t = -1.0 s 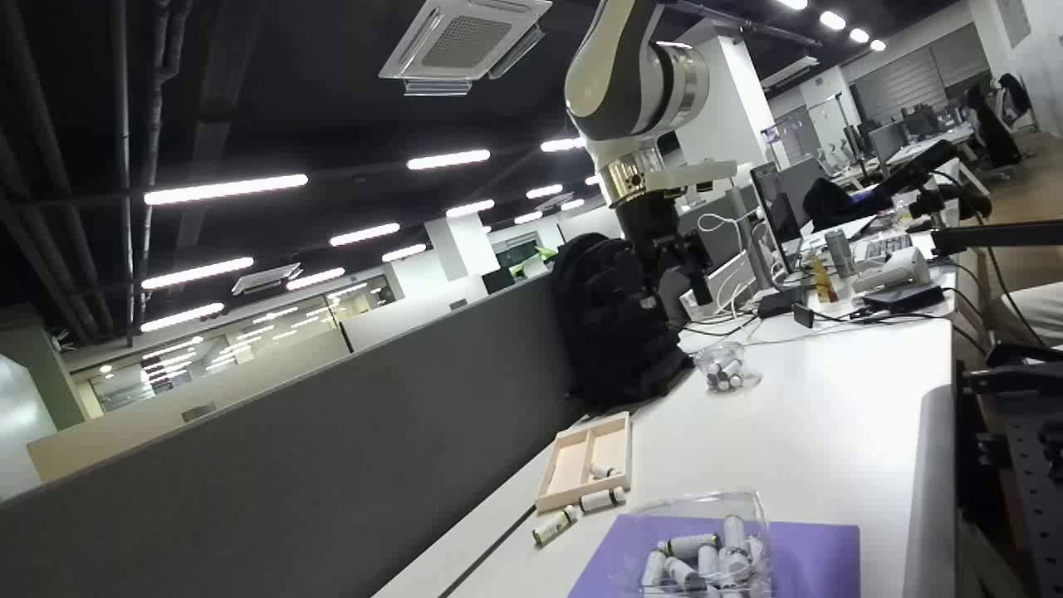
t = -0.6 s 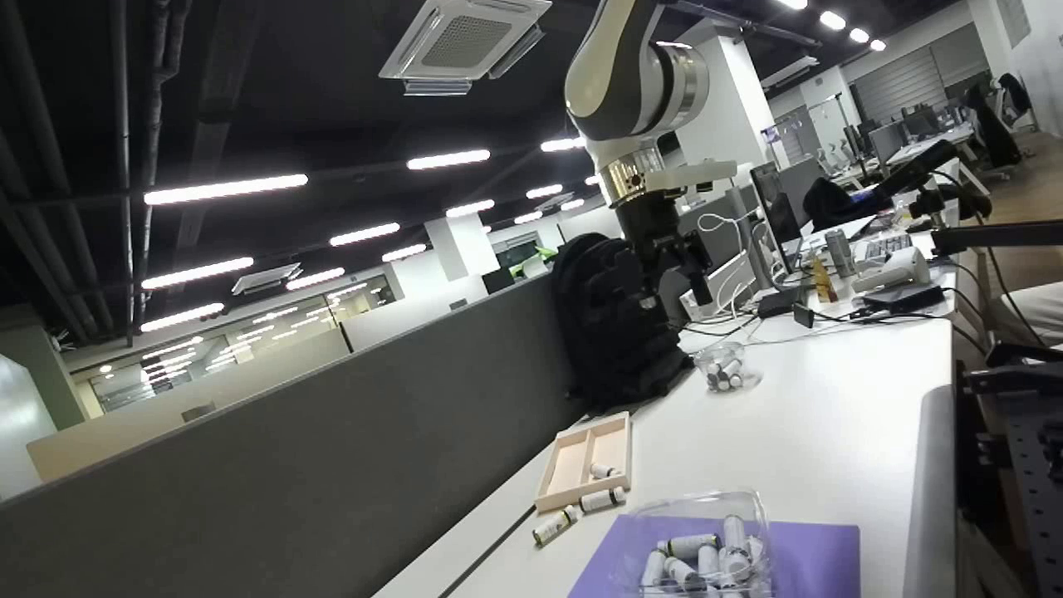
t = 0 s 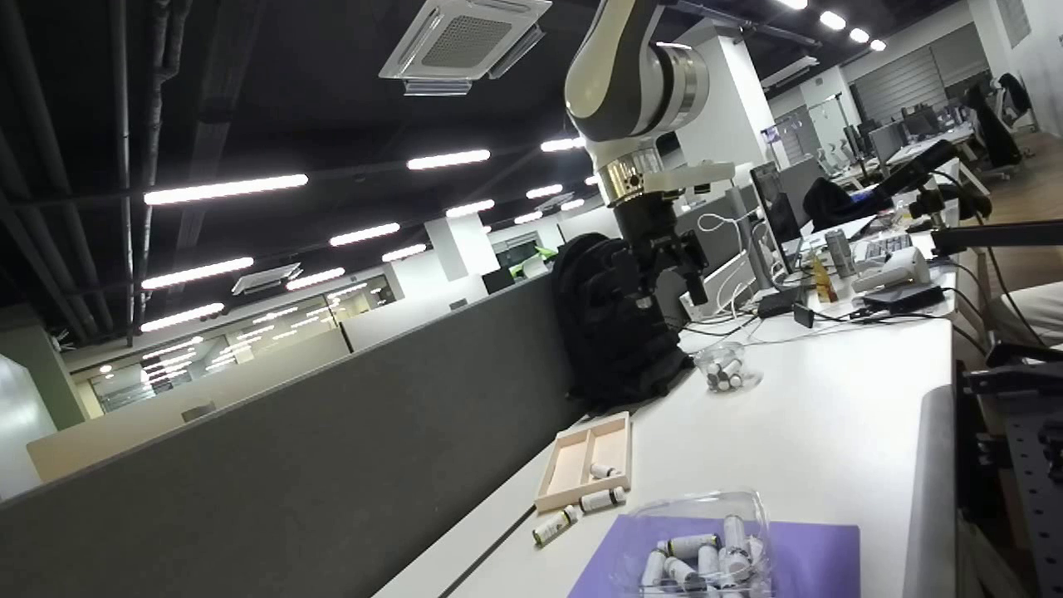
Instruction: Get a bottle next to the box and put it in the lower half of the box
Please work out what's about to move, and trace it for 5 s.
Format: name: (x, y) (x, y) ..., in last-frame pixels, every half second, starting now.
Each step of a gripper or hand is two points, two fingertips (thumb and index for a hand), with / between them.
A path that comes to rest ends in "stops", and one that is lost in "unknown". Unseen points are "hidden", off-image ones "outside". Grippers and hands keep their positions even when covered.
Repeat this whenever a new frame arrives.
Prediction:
human hand: outside (1050, 179)/(1033, 186) (1033, 166)/(1008, 179) (1051, 181)/(1031, 194) (1046, 204)/(1027, 215) (1058, 248)/(1043, 253) (1050, 248)/(1035, 255) (1043, 249)/(1027, 257) (1038, 249)/(1021, 259) outside (1030, 176)/(1008, 191)
gripper: (698, 304)/(659, 322) (644, 323)/(614, 345) (601, 363)/(589, 389) (596, 372)/(588, 397) (600, 400)/(597, 425) (599, 436)/(590, 464) (601, 447)/(594, 476) (606, 473)/(600, 504) (604, 484)/(598, 513) (603, 497)/(600, 511) (588, 482)/(586, 491)

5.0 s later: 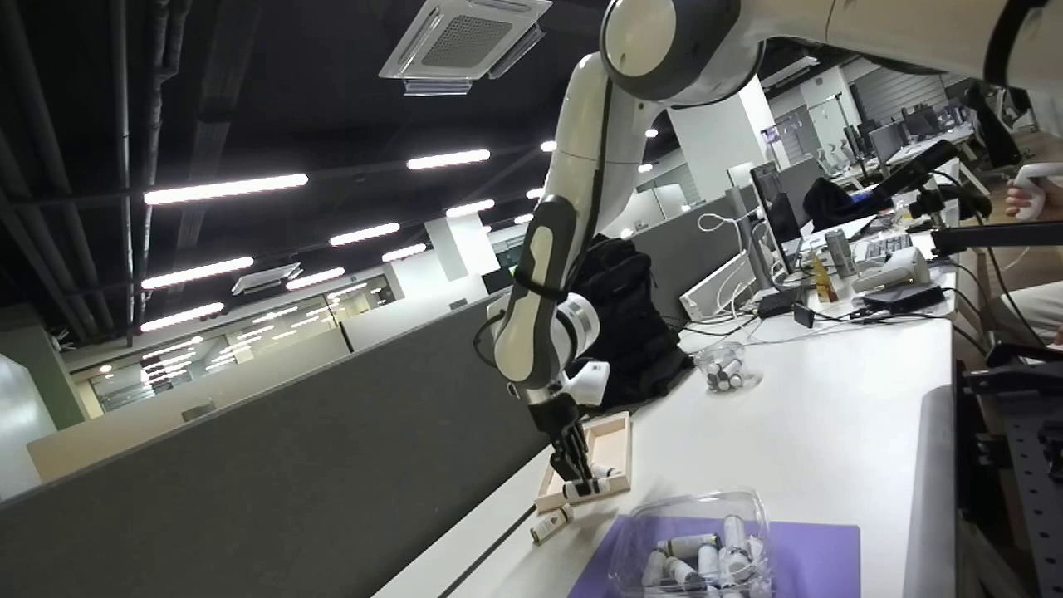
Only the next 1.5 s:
small white bottle: (586, 488) (578, 442) (594, 444) (600, 452)
gripper: (588, 482)/(586, 491) (579, 437)/(576, 445) (598, 437)/(594, 444) (604, 448)/(599, 456)

